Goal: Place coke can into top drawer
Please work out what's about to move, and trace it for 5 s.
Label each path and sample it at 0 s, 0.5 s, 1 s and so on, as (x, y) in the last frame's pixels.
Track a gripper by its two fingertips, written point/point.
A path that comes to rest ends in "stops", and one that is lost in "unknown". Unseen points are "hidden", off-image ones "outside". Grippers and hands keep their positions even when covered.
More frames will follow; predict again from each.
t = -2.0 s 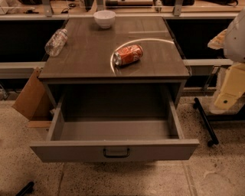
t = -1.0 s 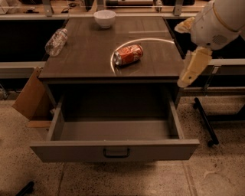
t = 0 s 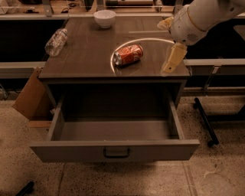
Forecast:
yellow-fingered robot gripper: (164, 74)/(158, 26) (159, 71)/(152, 27) (155, 69)/(147, 27) (152, 69)/(142, 29) (148, 69)/(137, 29) (146, 69)/(133, 31) (144, 70)/(130, 33) (142, 71)/(127, 36) (137, 70)/(127, 44) (135, 65)/(128, 51) (137, 65)/(131, 49)

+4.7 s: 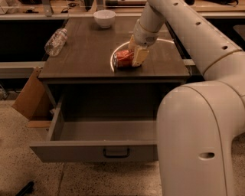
red coke can: (127, 59) (131, 57) (133, 61) (135, 68) (136, 76) (135, 85) (135, 94) (132, 100) (131, 105) (131, 110) (131, 113)
yellow-fingered robot gripper: (135, 65)/(129, 51) (138, 64)/(132, 49) (140, 69)/(135, 53) (142, 77)/(137, 60) (142, 85)/(137, 69) (141, 94)/(137, 78) (140, 103)/(136, 87) (138, 109)/(134, 94) (136, 114)/(132, 100) (135, 119)/(133, 104) (134, 122)/(133, 108)

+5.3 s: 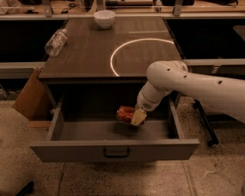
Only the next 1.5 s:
red coke can: (131, 115) (130, 116) (132, 119) (133, 122)
yellow-fingered robot gripper: (134, 124)/(133, 110) (133, 125)/(132, 111) (134, 128)/(134, 114) (135, 131)/(136, 117)

